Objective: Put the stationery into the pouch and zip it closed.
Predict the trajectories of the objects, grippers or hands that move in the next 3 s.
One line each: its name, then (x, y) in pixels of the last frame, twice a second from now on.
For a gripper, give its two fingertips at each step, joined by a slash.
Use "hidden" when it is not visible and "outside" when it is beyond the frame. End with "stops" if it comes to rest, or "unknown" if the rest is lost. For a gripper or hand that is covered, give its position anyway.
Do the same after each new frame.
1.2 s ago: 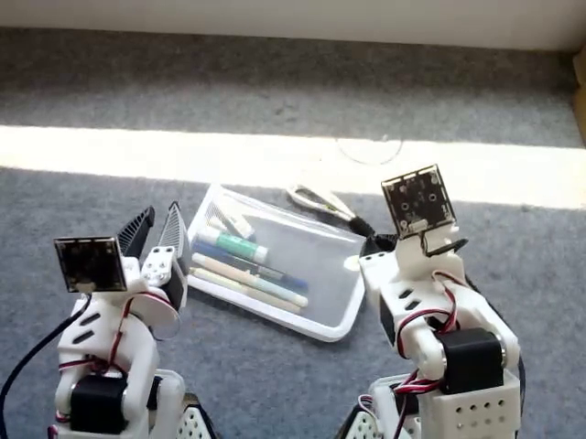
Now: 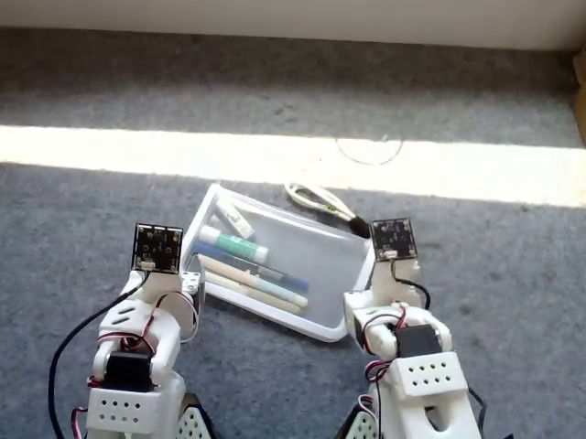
left gripper: (174, 258)/(196, 255) (174, 258)/(196, 256) (185, 278)/(205, 279) (191, 295)/(206, 298) (193, 303)/(206, 306) stops
right gripper: (370, 293)/(380, 292) (370, 300)/(380, 299) (370, 301)/(380, 300) (370, 309)/(380, 308) (370, 314)/(380, 313) stops

